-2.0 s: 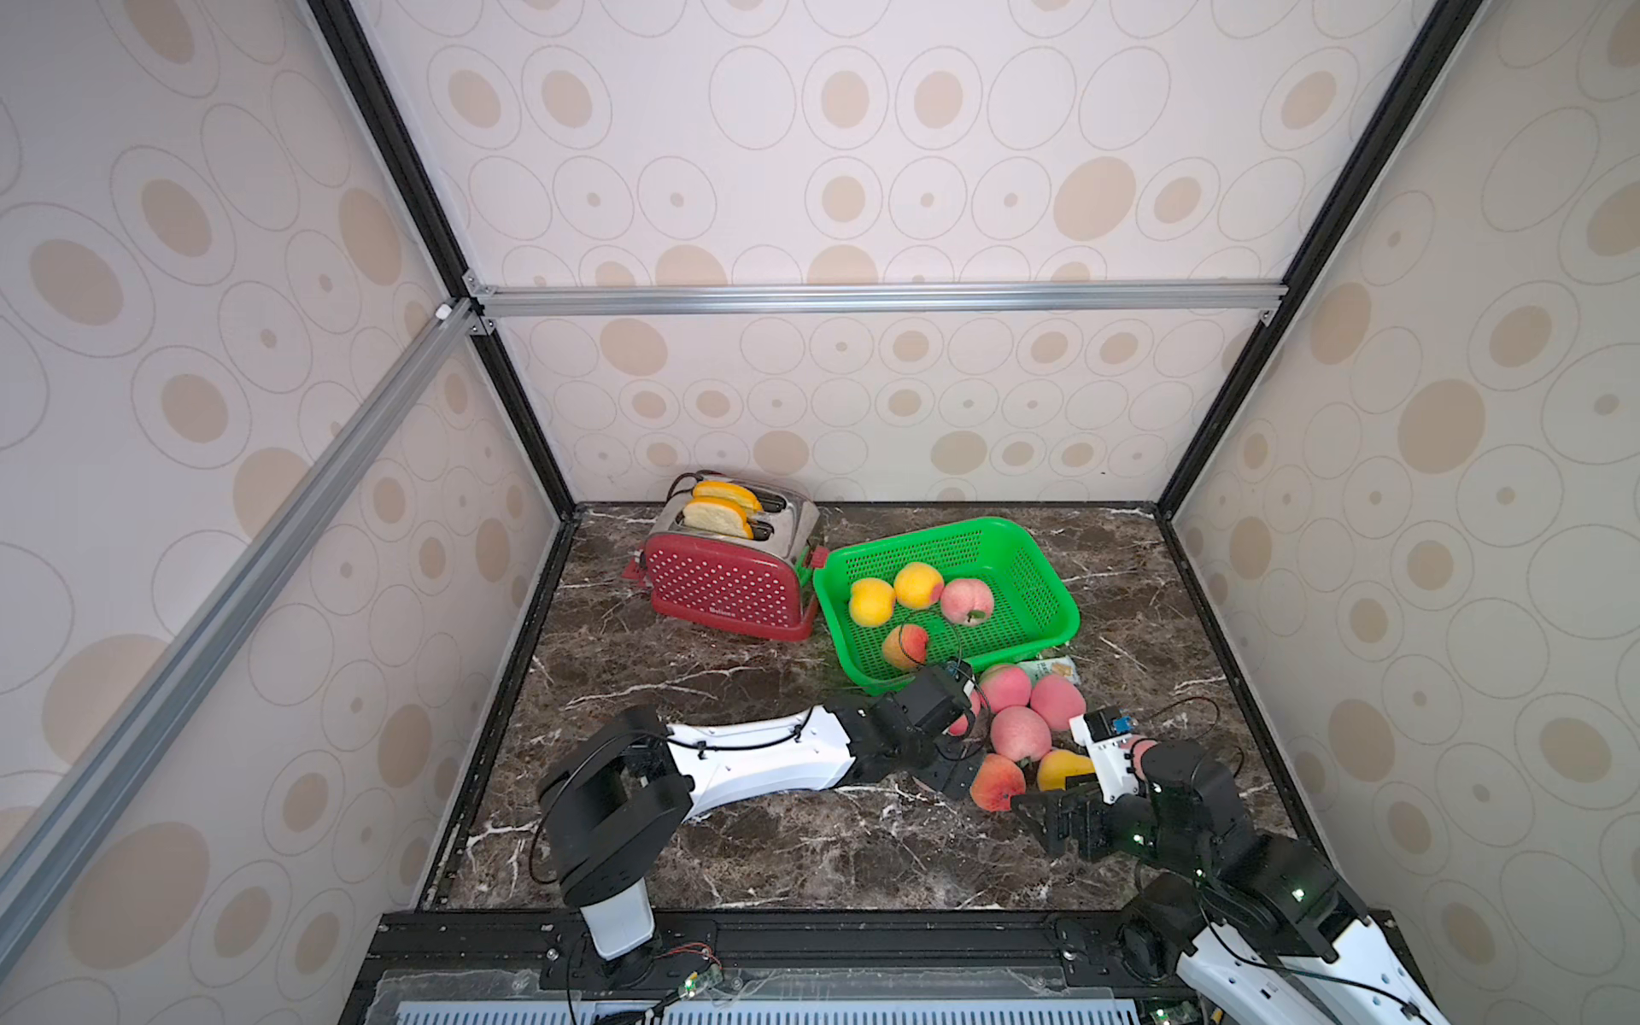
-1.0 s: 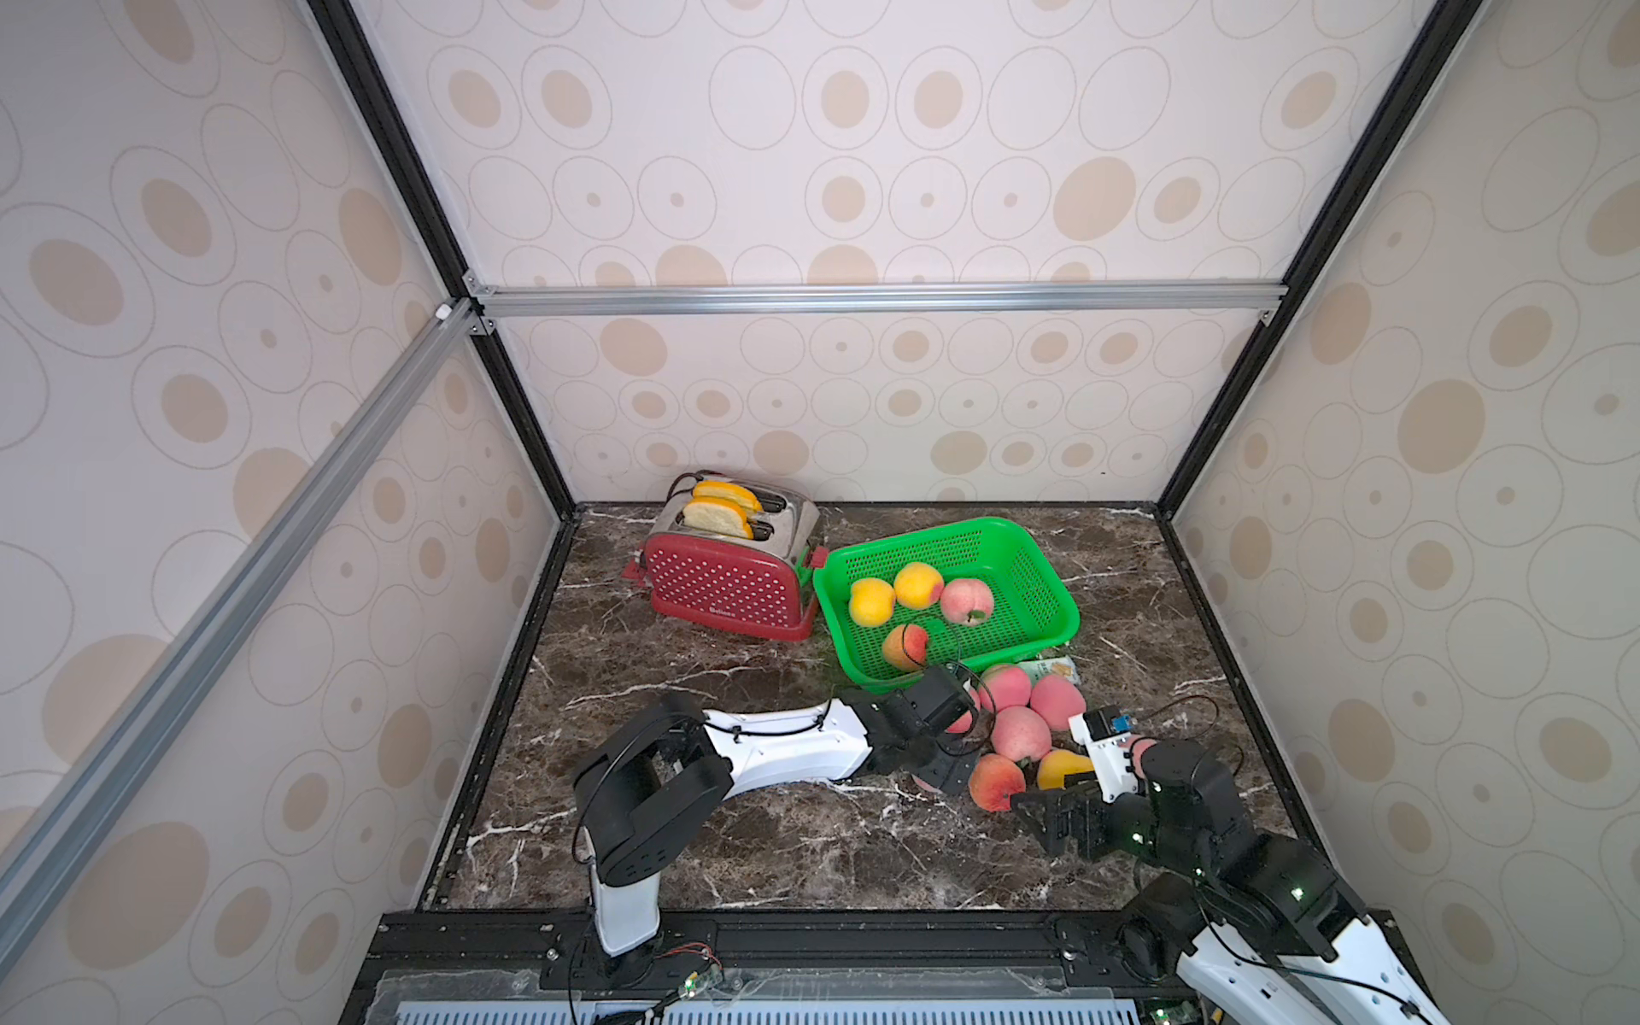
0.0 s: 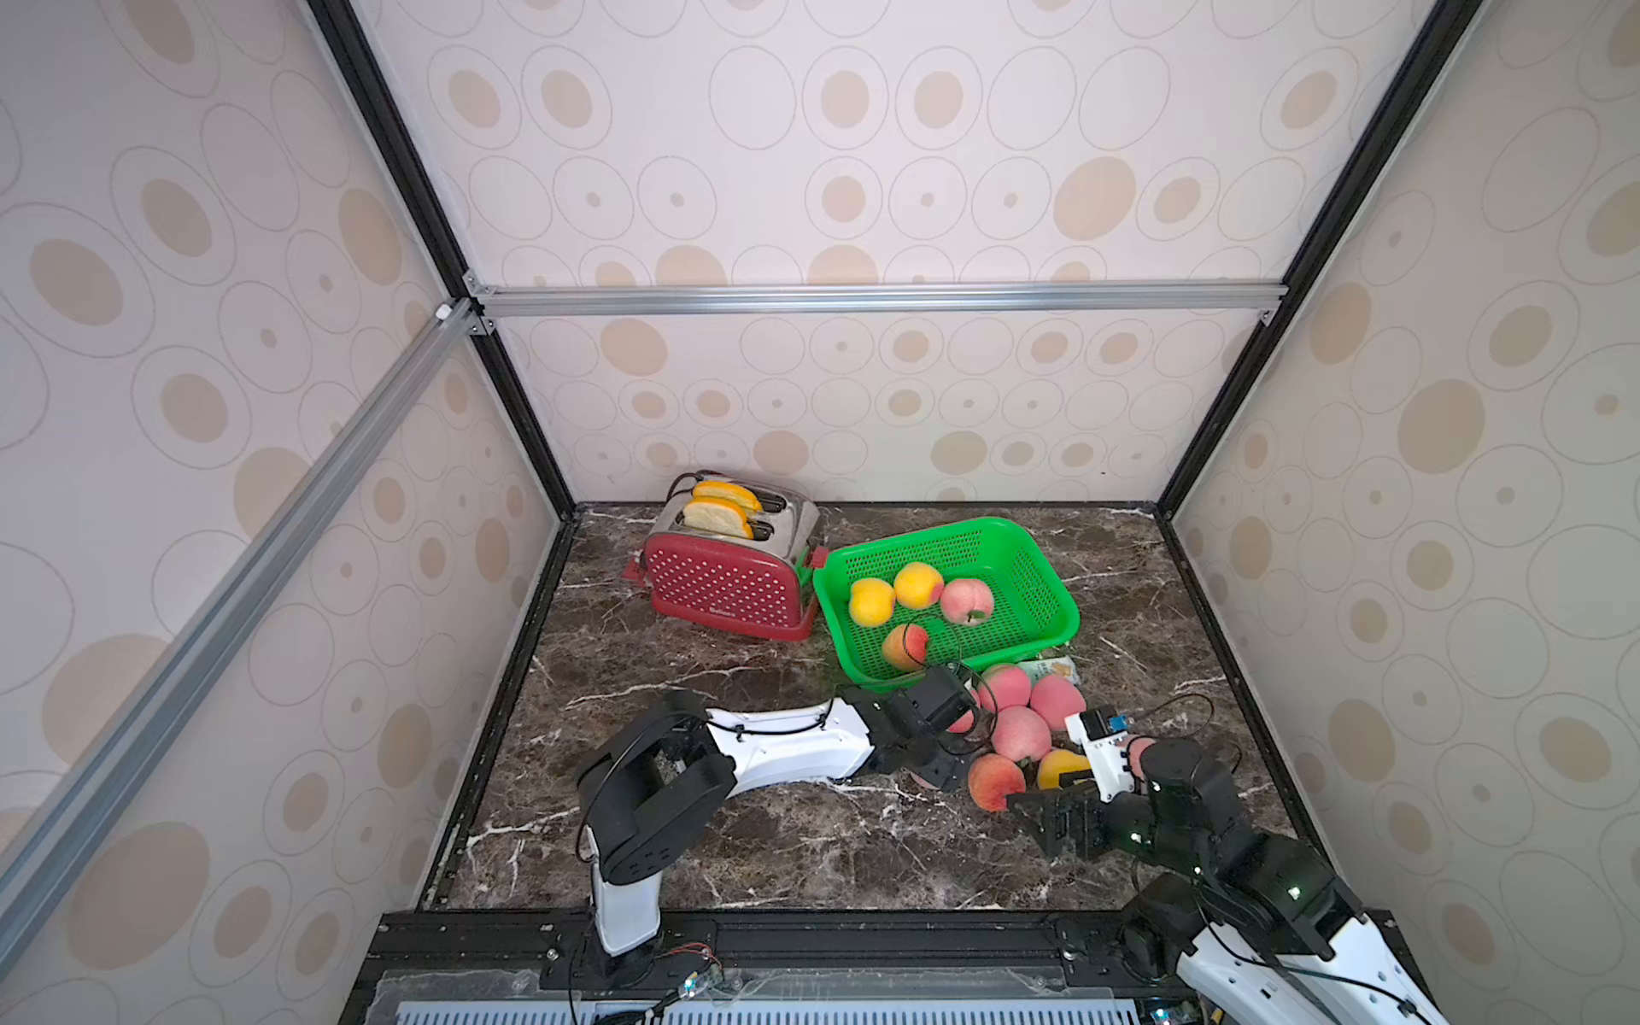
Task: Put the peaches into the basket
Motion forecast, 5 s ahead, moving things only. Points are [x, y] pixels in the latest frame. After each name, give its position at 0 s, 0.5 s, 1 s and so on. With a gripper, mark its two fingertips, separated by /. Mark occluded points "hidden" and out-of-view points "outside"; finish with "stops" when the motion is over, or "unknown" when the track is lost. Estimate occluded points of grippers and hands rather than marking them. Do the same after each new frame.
pink peach: [938, 761] hidden hidden hidden [883, 614] [878, 621] [876, 623] [873, 627] stops
robot's left gripper: [919, 739]/[964, 763] [920, 723]/[967, 747] [917, 672]/[966, 696] [888, 607]/[936, 625] [866, 595]/[911, 610] [854, 605]/[898, 620] [854, 604]/[900, 621] [852, 604]/[904, 622] [832, 589]/[892, 608] [808, 672]/[872, 703] [798, 737]/[861, 779]
robot's right gripper: [1010, 798]/[1058, 788] [1005, 775]/[1054, 762] [985, 714]/[1035, 691] [976, 678]/[1026, 657] [976, 667]/[1024, 651] [975, 669]/[1023, 653] [979, 671]/[1027, 657] [988, 680]/[1036, 666] [993, 715]/[1043, 704] [983, 761]/[1034, 746] [979, 787]/[1035, 770]

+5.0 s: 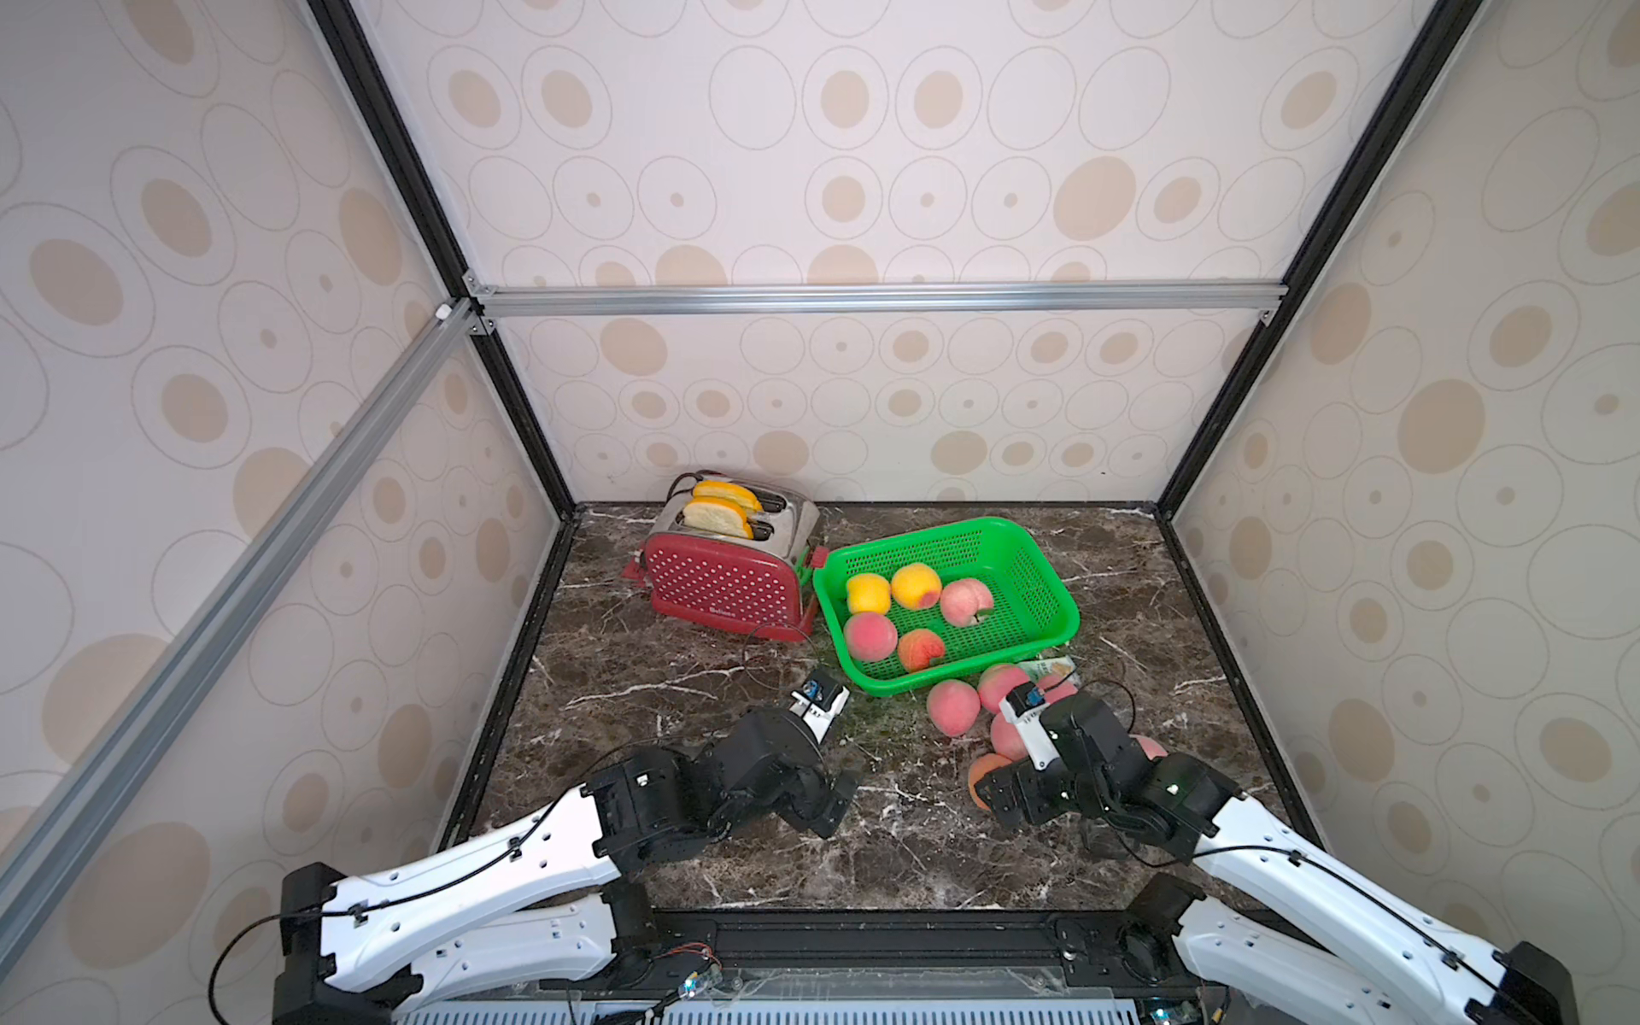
red-orange peach: [997, 782] [997, 782] [995, 782] [992, 782] [990, 762] [985, 714] [978, 643] [983, 618] [981, 620] [977, 634] [970, 644]
robot's left gripper: [798, 737]/[861, 779] [815, 747]/[874, 790] [814, 742]/[874, 785] [811, 740]/[871, 782] [810, 738]/[870, 780] [815, 740]/[875, 782] [819, 741]/[878, 785] [836, 733]/[894, 781] [852, 737]/[907, 786] [866, 745]/[918, 799] [866, 745]/[918, 798]
robot's right gripper: [979, 787]/[1035, 770] [977, 794]/[1031, 779] [976, 794]/[1025, 782] [979, 794]/[1020, 785] [982, 791]/[1021, 781] [977, 741]/[1017, 726] [962, 655]/[1004, 642] [967, 627]/[1007, 619] [963, 632]/[1002, 624] [967, 640]/[1006, 634] [967, 643]/[1015, 635]

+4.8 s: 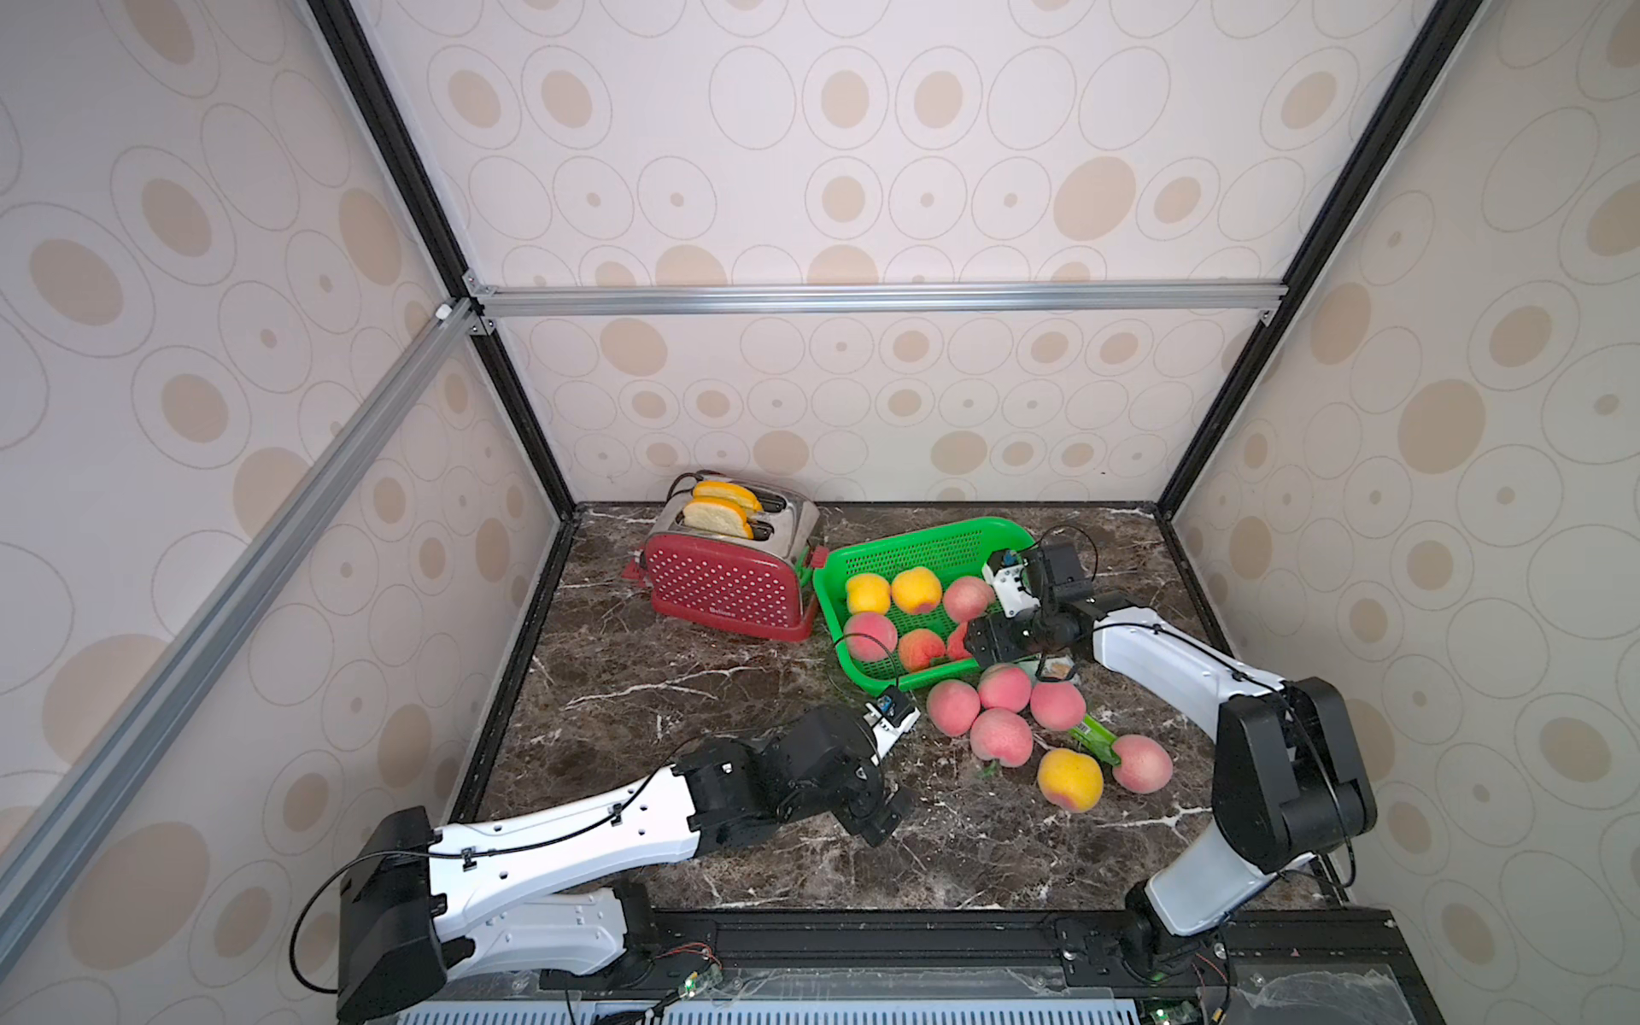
pink peach: [1002, 738] [1002, 738] [1002, 738] [1002, 738] [1002, 738] [999, 735] [995, 732] [1003, 708] [1011, 634] [1019, 592] [1015, 602]
robot's left gripper: [866, 745]/[918, 798] [866, 745]/[919, 799] [878, 763]/[927, 819] [897, 782]/[942, 840] [898, 780]/[944, 838] [896, 779]/[943, 836] [898, 775]/[945, 832] [900, 775]/[947, 831] [916, 747]/[965, 805] [914, 740]/[962, 799] [906, 735]/[956, 793]
robot's right gripper: [964, 643]/[1011, 635] [981, 645]/[1033, 636] [1002, 707]/[1058, 699] [993, 753]/[1050, 743] [986, 752]/[1041, 742] [982, 748]/[1029, 740] [984, 747]/[1026, 739] [994, 736]/[1036, 728] [995, 650]/[1041, 639] [1003, 602]/[1048, 596] [1000, 614]/[1044, 608]

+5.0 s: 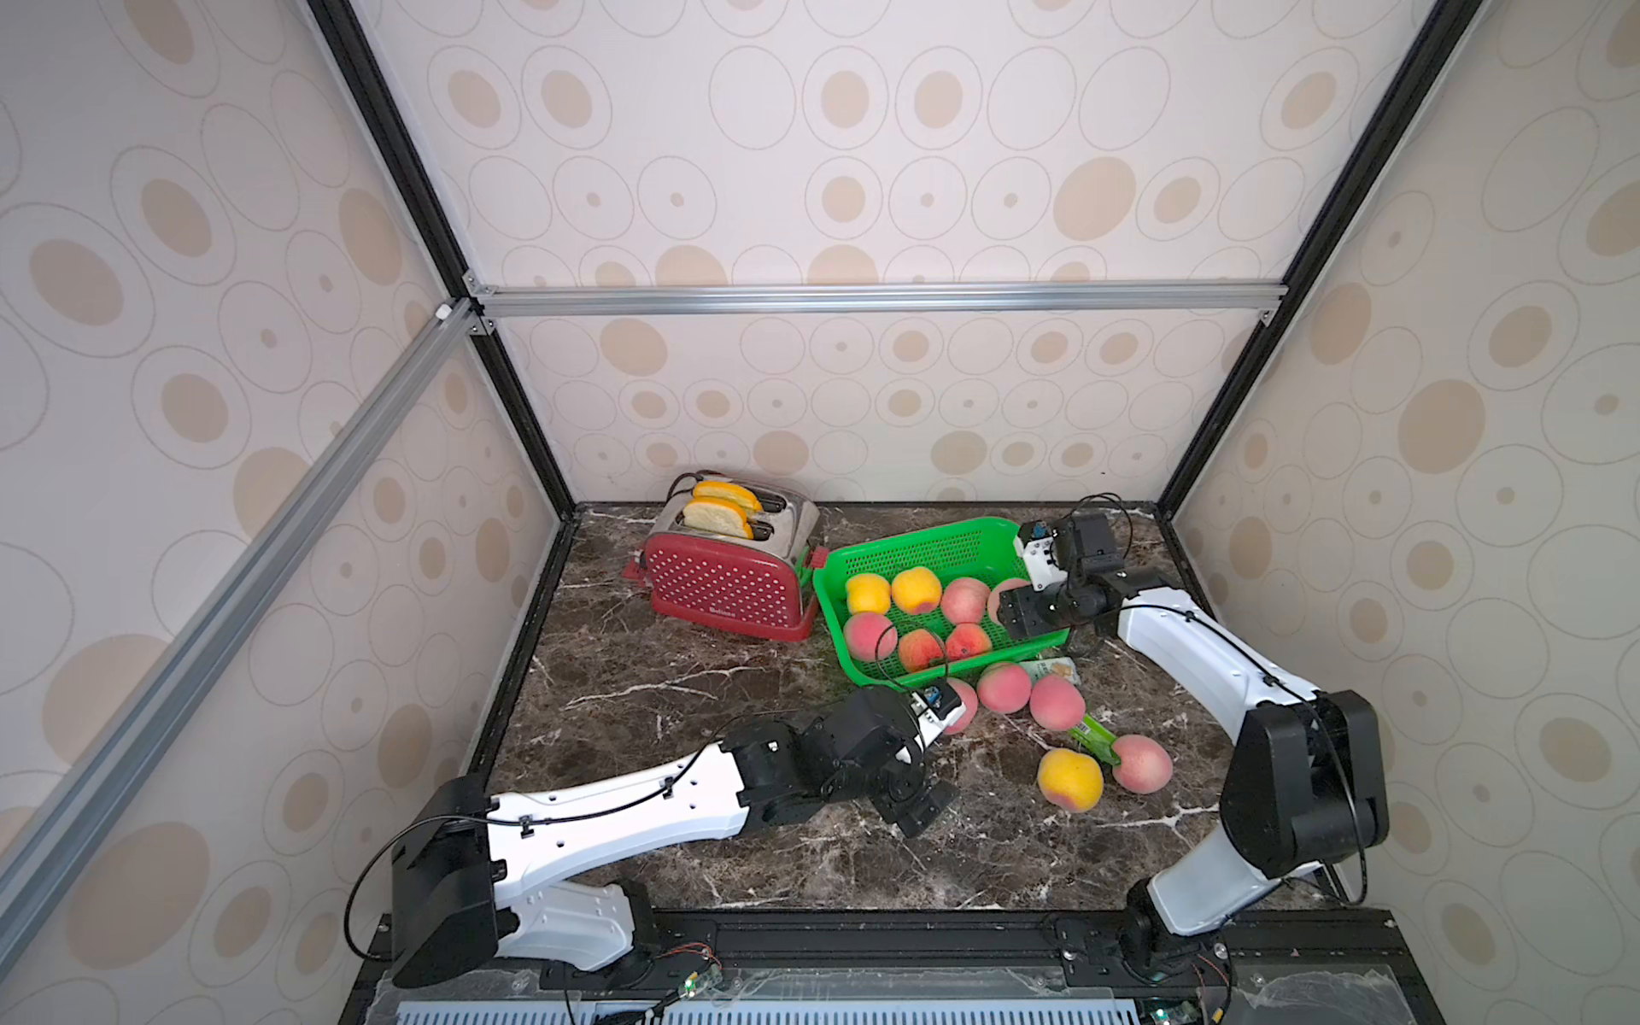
robot's left gripper: [906, 735]/[956, 792] [899, 737]/[949, 794] [892, 729]/[943, 785] [882, 730]/[934, 786] [868, 737]/[921, 792] [882, 777]/[927, 835] [895, 775]/[937, 838] stops
robot's right gripper: [1000, 615]/[1044, 609] [1003, 616]/[1048, 611] [999, 622]/[1045, 618] [1001, 621]/[1052, 616] [1022, 657]/[1078, 651] [1017, 730]/[1078, 721] [1030, 744]/[1099, 737] [1033, 762]/[1102, 759] [1029, 773]/[1096, 771] stops

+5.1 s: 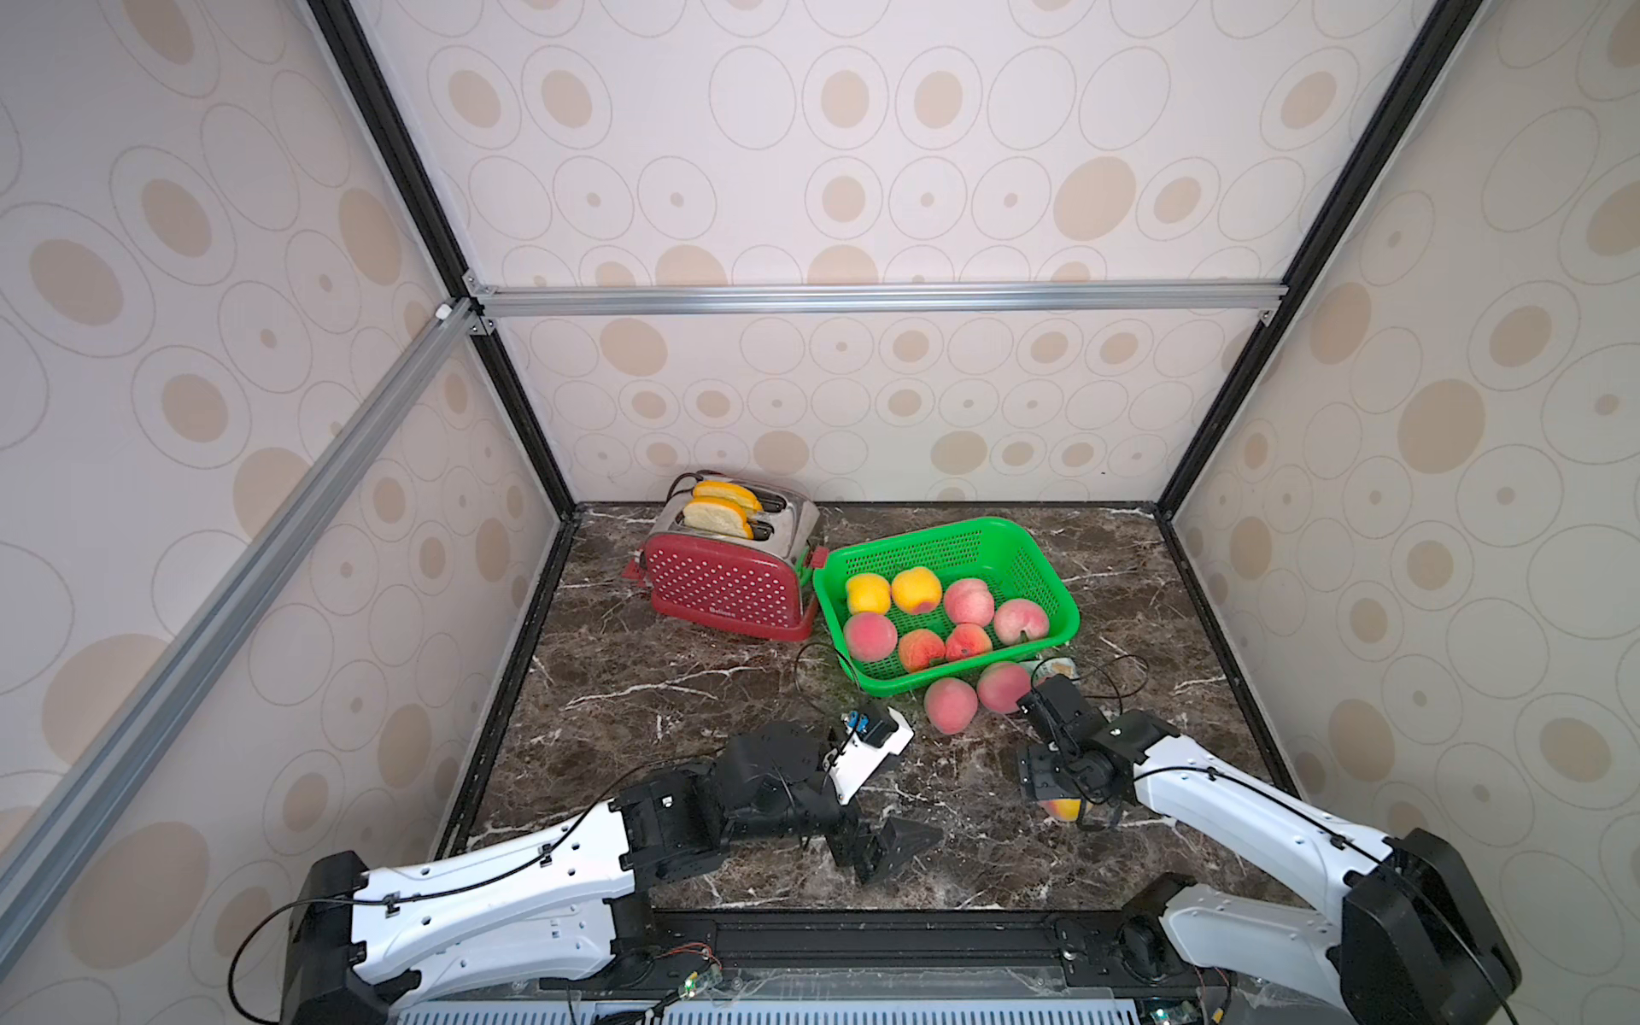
yellow peach: [1066, 792] [1061, 748] hidden [1021, 557] [1004, 539] [999, 546] [993, 556] [985, 566] stops
robot's left gripper: [901, 773]/[939, 837] [898, 772]/[939, 834] [904, 728]/[953, 781] [914, 699]/[967, 744] [887, 688]/[941, 726] [884, 687]/[938, 725] [885, 687]/[939, 726] [879, 696]/[932, 734] [865, 719]/[918, 754] [868, 722]/[923, 748] [891, 732]/[948, 743]
robot's right gripper: [1031, 775]/[1088, 778] [1024, 732]/[1080, 734] [1009, 619]/[1066, 618] [983, 545]/[1032, 544] [971, 532]/[1015, 528] [966, 545]/[1009, 540] [965, 548]/[1012, 542] [973, 552]/[1024, 545] [1003, 611]/[1062, 604] [1017, 671]/[1079, 667] [1026, 708]/[1088, 710]

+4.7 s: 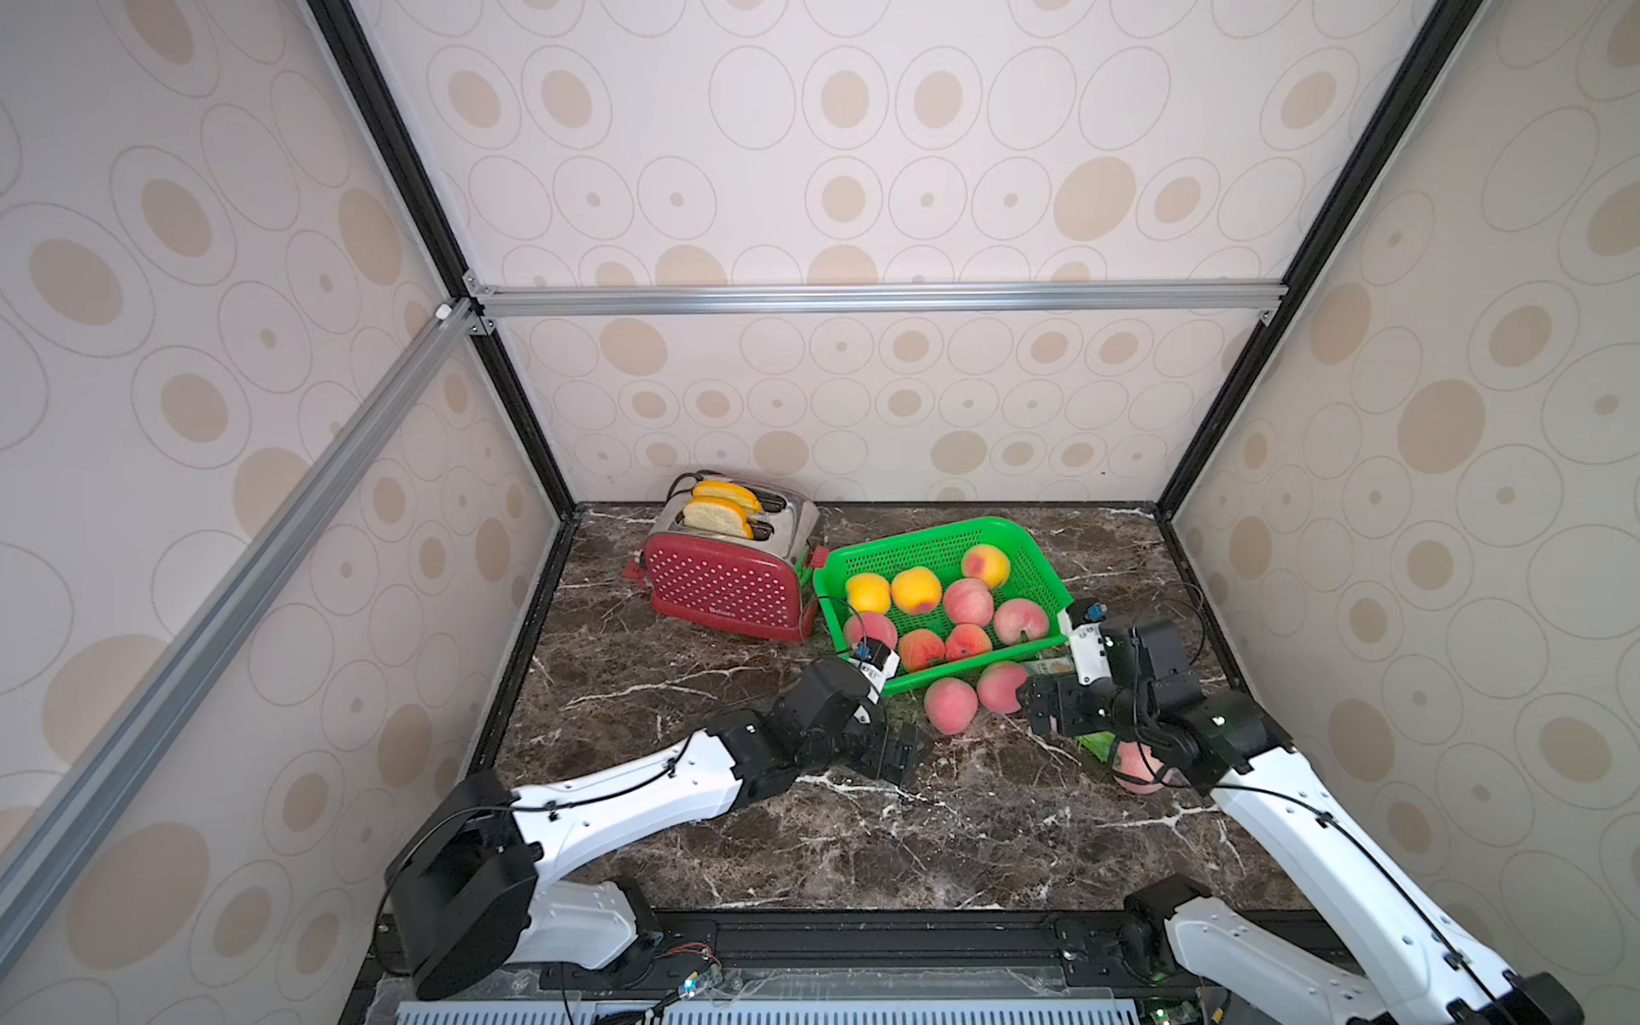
pink peach: [951, 705] [951, 705] [951, 705] [951, 703] [952, 702] [958, 694] [953, 646] [935, 594] [922, 585] [922, 591] hidden
robot's left gripper: [875, 725]/[931, 744] [900, 729]/[958, 737] [919, 713]/[977, 716] [929, 712]/[973, 714] [934, 712]/[975, 714] [936, 707]/[978, 711] [938, 667]/[983, 675] [900, 604]/[944, 613] [885, 590]/[925, 606] [885, 597]/[923, 613] [878, 603]/[922, 622]
robot's right gripper: [1019, 692]/[1081, 690] [1029, 717]/[1091, 721] [1041, 722]/[1104, 726] [1039, 734]/[1099, 738] [1025, 745]/[1079, 746] [1030, 774]/[1081, 773] [1031, 761]/[1082, 757] [1023, 745]/[1074, 738] stops

